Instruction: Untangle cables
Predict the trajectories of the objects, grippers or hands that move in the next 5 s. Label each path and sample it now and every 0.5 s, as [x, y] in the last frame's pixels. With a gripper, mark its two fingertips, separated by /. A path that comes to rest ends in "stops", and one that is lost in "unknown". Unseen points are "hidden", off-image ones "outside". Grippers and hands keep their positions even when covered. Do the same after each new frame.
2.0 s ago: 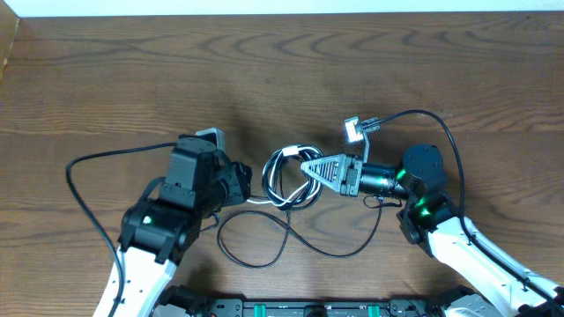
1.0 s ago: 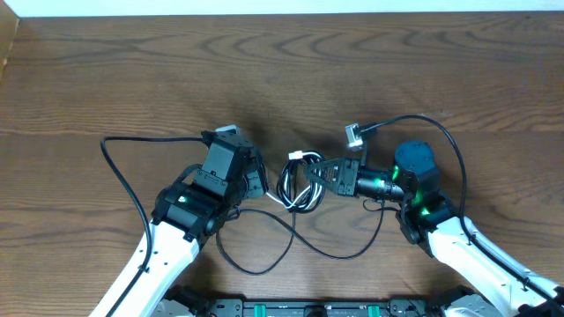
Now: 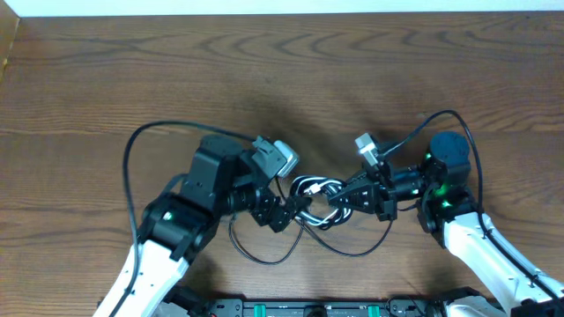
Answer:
black cable: [315, 217] [312, 231] [310, 235] [307, 229] [307, 226] [311, 226] [314, 221] [319, 215] [318, 212] [311, 210] [301, 210]
white cable: [319, 199] [315, 207] [312, 209] [308, 195] [311, 189] [316, 189] [314, 187] [320, 187] [317, 185] [311, 184] [302, 182]
robot's left gripper: [280, 168]/[310, 201] [305, 194]/[306, 197] [299, 196]/[301, 199] [287, 189]/[290, 191] [296, 181]/[299, 183] [305, 185]/[307, 186] [304, 183]/[307, 185] [313, 179]/[316, 180] [314, 174]/[317, 175] [289, 171]/[292, 172] [281, 176]/[284, 177]
robot's right gripper: [329, 200]/[329, 200] [328, 201]/[328, 201] [329, 190]/[328, 183] [334, 159]/[339, 155] [331, 166]/[337, 160] [331, 183]/[331, 183] [326, 187]/[326, 187] [327, 187]/[327, 187] [328, 183]/[328, 183] [329, 177]/[329, 177] [331, 168]/[331, 168]

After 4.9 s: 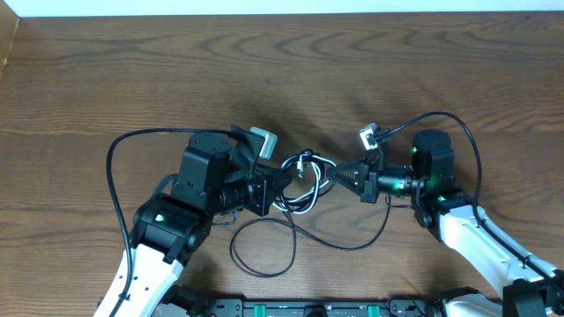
black cable: [301, 210] [299, 209] [296, 203] [293, 195] [299, 193] [305, 193] [307, 196] [301, 195] [297, 194] [296, 196] [299, 204]
white cable: [303, 183] [297, 179] [295, 171] [289, 156] [298, 157] [308, 159] [314, 165] [296, 164] [291, 162] [296, 165] [303, 174]
robot's left gripper: [282, 176]/[286, 177] [277, 173]/[280, 174] [275, 165]/[279, 166] [268, 153]/[272, 152] [282, 149]/[285, 149] [291, 156]/[294, 156] [301, 161]/[304, 162] [287, 156]/[290, 157] [269, 154]/[272, 155] [288, 160]/[291, 162] [299, 167]/[302, 170]
robot's right gripper: [330, 170]/[330, 170] [352, 158]/[352, 158] [331, 160]/[335, 154] [329, 178]/[330, 171] [331, 162]/[335, 161] [335, 154]/[338, 155] [336, 151]/[336, 151] [360, 160]/[360, 160] [370, 147]/[377, 151] [329, 172]/[329, 165] [328, 173]/[326, 165]

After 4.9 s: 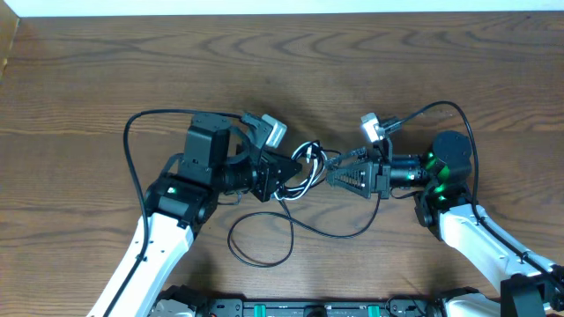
black cable: [298, 203] [305, 209] [312, 215] [319, 221] [310, 221] [309, 218] [308, 213] [308, 210] stops
white cable: [302, 172] [305, 184] [309, 196] [312, 209] [308, 194] [305, 187] [302, 180] [302, 176] [303, 174] stops
robot's left gripper: [296, 165]/[299, 167] [308, 194]/[310, 197] [317, 201]/[318, 205] [306, 187]/[307, 191] [305, 183]/[306, 186] [302, 179]/[304, 182] [294, 171]/[297, 173] [300, 177]/[302, 179] [295, 175]/[298, 178] [304, 177]/[307, 180] [315, 184]/[318, 187]
robot's right gripper: [328, 175]/[326, 166] [344, 156]/[343, 148] [343, 173]/[342, 166] [337, 186]/[335, 176] [331, 200]/[327, 187] [328, 188]/[319, 161] [320, 162]/[321, 164] [322, 150]/[322, 155] [323, 148]/[322, 157] [314, 149]/[313, 160] [320, 135]/[316, 147]

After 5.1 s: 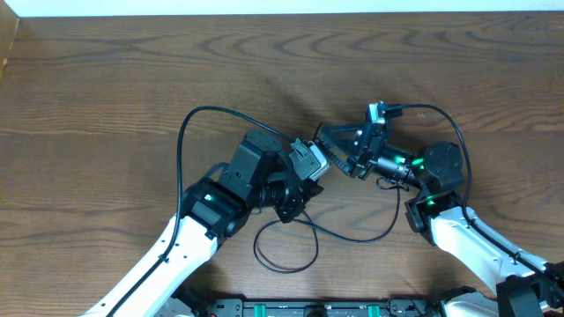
black cable: [311, 206] [313, 217] [309, 214] [306, 204] [303, 194] [313, 185] stops
white cable: [306, 171] [318, 189] [302, 198] [302, 183] [302, 168] [316, 164] [316, 164] [317, 164] stops
robot's left gripper: [317, 186]/[319, 189] [317, 190]/[319, 194] [293, 170]/[296, 172] [265, 136]/[269, 137] [274, 148]/[280, 147] [256, 153]/[294, 144] [254, 152]/[286, 128] [299, 184]/[325, 153] [307, 184]/[319, 162] [311, 197]/[325, 168] [311, 186]/[314, 178]
robot's right gripper: [324, 131]/[320, 143] [320, 146]/[322, 150] [307, 166]/[308, 167] [300, 194]/[301, 194] [296, 197]/[306, 199] [309, 197]/[333, 210] [346, 160]/[366, 172] [401, 134]/[424, 148] [401, 137]/[427, 151] [399, 143]/[426, 158] [398, 144]/[426, 159]

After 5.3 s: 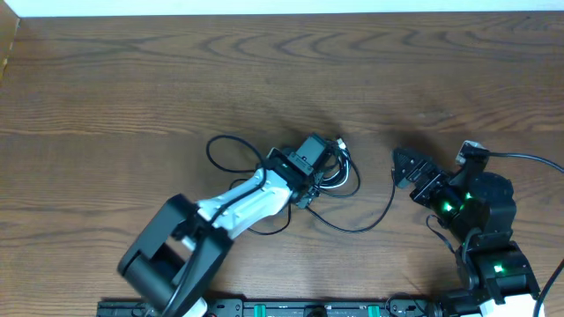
black cable: [317, 185] [301, 188] [312, 180] [314, 183] [313, 186] [317, 181] [322, 168] [321, 167] [328, 156] [333, 173] [350, 176]
white cable: [326, 166] [308, 158] [325, 148] [332, 152] [333, 155] [335, 153] [338, 147] [337, 144] [347, 134] [339, 144] [342, 147]
robot's left gripper: [309, 180]/[310, 179] [290, 173]/[291, 171] [310, 165]/[310, 162] [317, 169]/[317, 167] [322, 164]/[322, 162] [335, 157]/[335, 154] [346, 135]/[346, 133] [345, 132]/[345, 130] [350, 119]/[350, 116] [289, 79]/[288, 77] [263, 87]/[263, 80]
robot's right gripper: [396, 153]/[424, 169] [383, 181]/[396, 190] [338, 184]/[348, 196] [332, 172]/[341, 184] [335, 161]/[342, 172] [339, 165]/[343, 171] [337, 164]/[344, 172] [325, 156]/[329, 169] [329, 164]/[329, 164] [375, 183]/[375, 183] [403, 159]/[403, 159]

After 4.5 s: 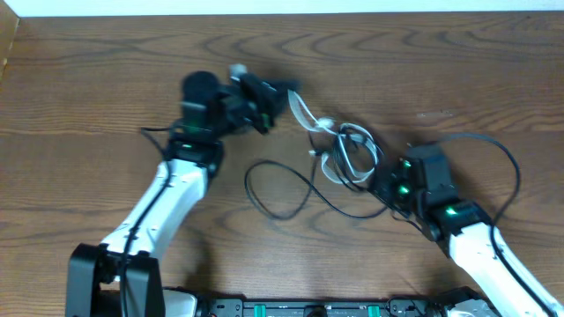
black cable: [333, 173] [350, 176] [362, 177] [358, 175] [357, 176] [357, 179] [358, 176] [358, 168] [339, 171] [316, 180] [288, 180]
white cable: [339, 144] [342, 147] [346, 153] [358, 171] [363, 179] [364, 179] [361, 174] [356, 166] [330, 169] [301, 177] [271, 175]
robot's left gripper: [289, 79]/[288, 77] [263, 87]/[263, 80] [301, 134]/[321, 120] [268, 160]/[299, 142] [284, 150]/[315, 142] [297, 139]/[322, 139] [322, 145]/[343, 149] [329, 151]/[331, 151] [236, 131]/[238, 130] [172, 123]/[174, 122] [212, 136]/[227, 121]
robot's right gripper: [375, 183]/[375, 183] [403, 159]/[403, 159] [376, 145]/[376, 145] [368, 150]/[368, 150] [357, 150]/[357, 150] [374, 146]/[374, 146] [367, 150]/[367, 150] [371, 143]/[371, 143] [369, 151]/[369, 151] [376, 143]/[377, 143] [377, 149]/[386, 155]

